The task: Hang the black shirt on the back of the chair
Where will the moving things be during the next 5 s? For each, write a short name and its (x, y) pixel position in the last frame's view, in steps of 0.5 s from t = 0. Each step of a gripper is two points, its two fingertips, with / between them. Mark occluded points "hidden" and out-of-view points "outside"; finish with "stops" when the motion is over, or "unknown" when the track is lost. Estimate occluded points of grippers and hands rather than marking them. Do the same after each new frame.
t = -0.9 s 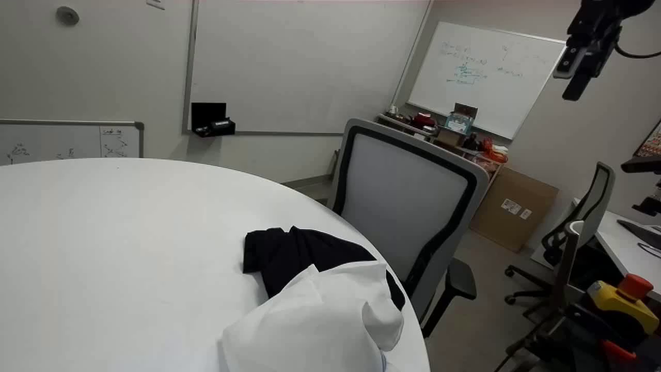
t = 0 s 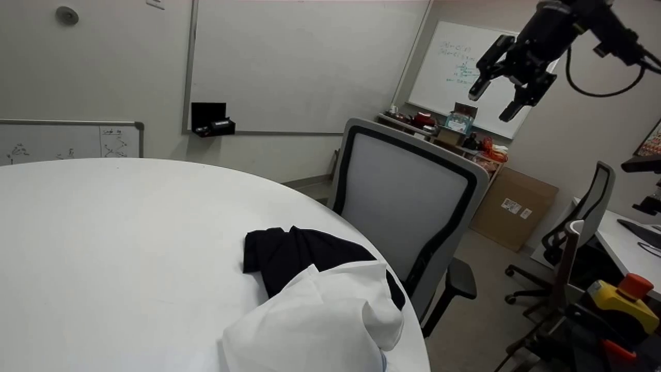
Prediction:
black shirt: (318, 271) (318, 271) (318, 271) (318, 271) (318, 271) (318, 271) (318, 271) (318, 270) (317, 270) (316, 267) (318, 249)
gripper: (502, 120)/(472, 101) (465, 157)/(432, 141) (434, 177)/(401, 161) (414, 196)/(380, 179) (397, 218)/(363, 203) (383, 236)/(349, 224) (370, 251)/(336, 241) (363, 258)/(331, 250) (349, 257)/(336, 254) (344, 250)/(341, 250) (351, 196)/(348, 195)

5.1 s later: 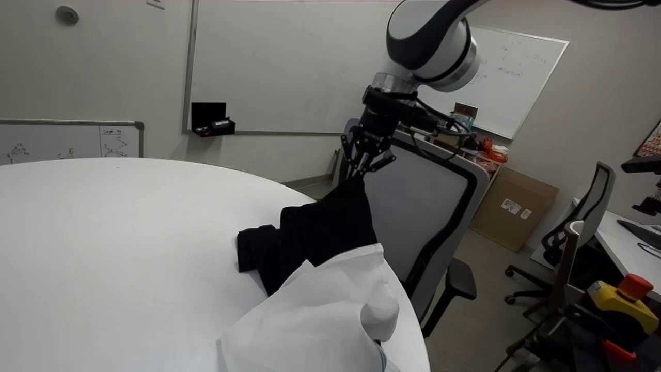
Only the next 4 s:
black shirt: (318, 246) (337, 213) (358, 181) (370, 149) (387, 129) (407, 127) (415, 136) (408, 150) (396, 167)
gripper: (353, 187)/(350, 186) (380, 121)/(377, 119) (405, 43)/(402, 40) outside outside (466, 9)/(465, 6) (486, 46)/(485, 44) (490, 81)/(487, 74) (489, 87)/(481, 70)

